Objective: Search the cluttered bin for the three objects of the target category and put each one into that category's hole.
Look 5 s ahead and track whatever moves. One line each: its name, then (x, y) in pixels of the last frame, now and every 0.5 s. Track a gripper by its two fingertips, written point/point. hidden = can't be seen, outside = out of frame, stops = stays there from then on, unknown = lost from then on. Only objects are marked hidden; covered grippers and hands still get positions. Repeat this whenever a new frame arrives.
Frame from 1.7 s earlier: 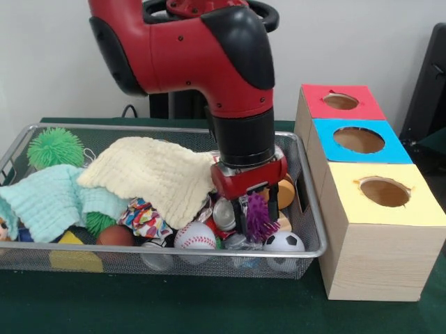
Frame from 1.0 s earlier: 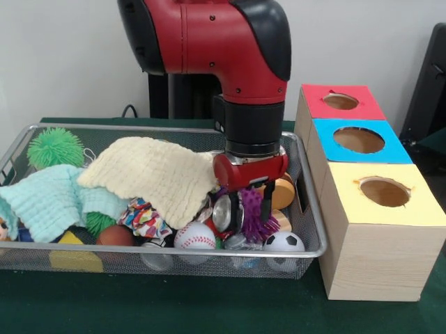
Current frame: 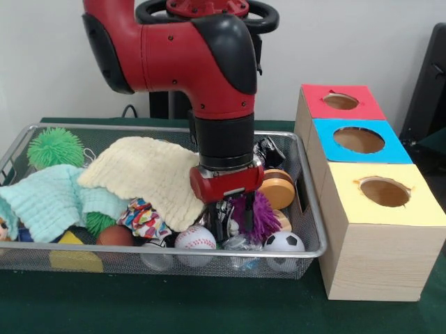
gripper: (245, 232)/(223, 240) (253, 243)/(229, 252) (256, 249)/(233, 259) (256, 250)/(236, 258) (256, 250)/(237, 258) (254, 249)/(252, 250) (249, 221)/(249, 221) (259, 220)/(259, 220) (284, 218)/(284, 218) (274, 214)/(262, 220) (272, 212)/(253, 222)

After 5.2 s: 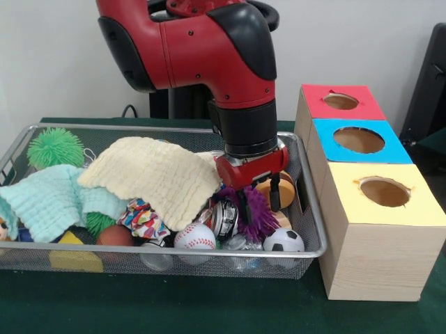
crushed clear plastic bottle: (242, 250) (242, 250) (243, 251) (243, 251) (239, 250) (235, 250) (233, 250) (233, 250) (230, 245) (221, 232) (221, 223)
crushed black and silver can: (224, 219) (224, 219) (223, 220) (223, 221) (219, 219) (216, 219) (215, 219) (217, 220) (215, 214) (211, 199) (217, 209)
white baseball: (194, 244) (194, 244) (194, 244) (194, 244) (194, 244) (192, 243) (192, 243) (192, 243) (188, 241) (178, 235) (172, 231)
gripper: (270, 212)/(251, 223) (267, 220)/(247, 229) (263, 230)/(241, 239) (258, 235)/(237, 244) (246, 236)/(225, 244) (242, 237)/(222, 245) (236, 238)/(226, 242) (228, 239)/(228, 239) (225, 240)/(225, 240) (206, 217)/(206, 217) (187, 192)/(187, 192)

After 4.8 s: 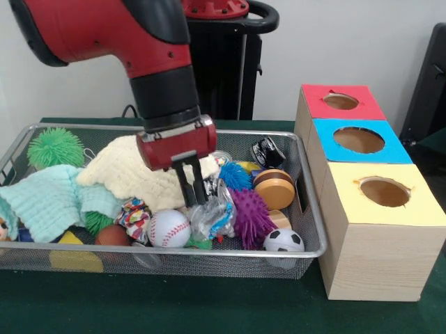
crushed clear plastic bottle: (211, 216) (235, 234) (244, 241) stops
crushed black and silver can: (214, 194) (220, 232) (223, 247) stops
gripper: (196, 205)/(196, 205) (191, 181)/(191, 181) (241, 152)/(241, 152) (286, 172)/(286, 172) (308, 180)/(308, 180) (290, 179)/(275, 193) (280, 184)/(263, 197) (274, 196)/(254, 208) (278, 201)/(260, 211) (264, 202)/(247, 211) (233, 201)/(213, 208)

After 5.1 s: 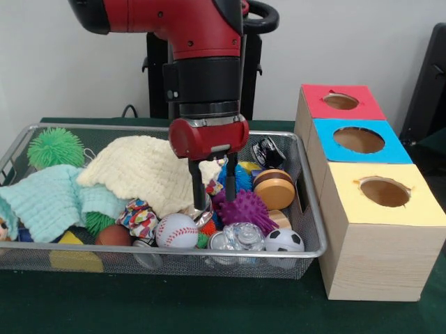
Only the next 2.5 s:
gripper: (229, 201)/(208, 208) (213, 202)/(191, 209) (208, 208)/(186, 215) (218, 210)/(196, 218) (221, 212)/(201, 220) (220, 220)/(199, 229)

